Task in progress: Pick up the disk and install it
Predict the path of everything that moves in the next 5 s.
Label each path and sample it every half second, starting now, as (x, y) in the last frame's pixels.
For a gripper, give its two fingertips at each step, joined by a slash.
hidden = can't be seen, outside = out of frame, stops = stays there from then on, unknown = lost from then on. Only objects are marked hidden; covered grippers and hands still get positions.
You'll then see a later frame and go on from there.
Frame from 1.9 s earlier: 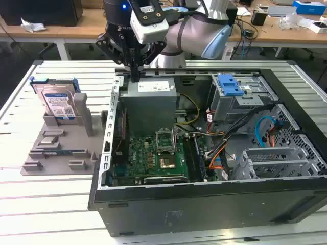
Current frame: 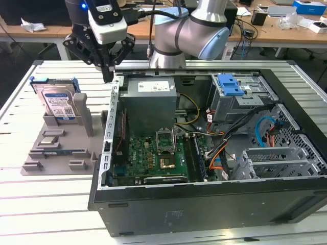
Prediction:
black two-finger robot gripper: (106, 83)/(110, 82) (101, 83)/(105, 82) (96, 83)/(100, 82) (92, 83)/(96, 82) (87, 83)/(92, 82) (83, 83)/(87, 82) (79, 83)/(83, 82) (75, 83)/(79, 83) (70, 83)/(74, 83) (67, 83)/(71, 83) (63, 83)/(67, 83)

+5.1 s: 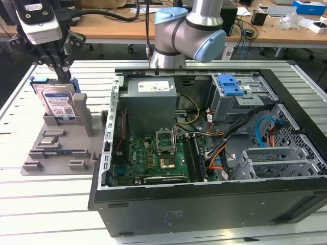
black two-finger robot gripper: (63, 83)/(67, 83) (58, 83)/(62, 83) (52, 83)/(56, 83) (46, 83)/(50, 83) (42, 83)/(46, 83) (39, 83)/(43, 83) (35, 84)/(39, 83) (32, 84)/(36, 83) (29, 84)/(33, 83) (26, 84)/(30, 83) (23, 84)/(27, 83)

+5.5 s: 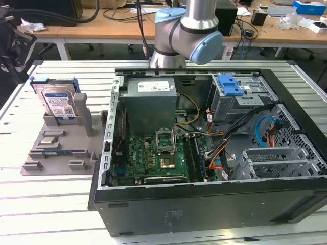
black two-finger robot gripper: (20, 84)/(24, 83) (16, 84)/(20, 83) (12, 84)/(16, 83) (8, 84)/(12, 83) stops

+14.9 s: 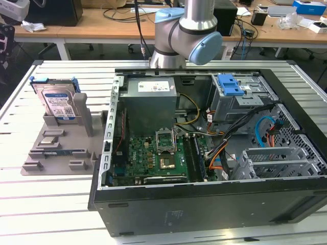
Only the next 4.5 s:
black two-finger robot gripper: (7, 85)/(10, 82) (7, 85)/(10, 82) (8, 85)/(10, 82) (8, 85)/(10, 82) (8, 85)/(10, 82) (8, 85)/(10, 82) (5, 87)/(12, 78) (2, 90)/(14, 74) (3, 92)/(20, 69) (6, 94)/(29, 65)

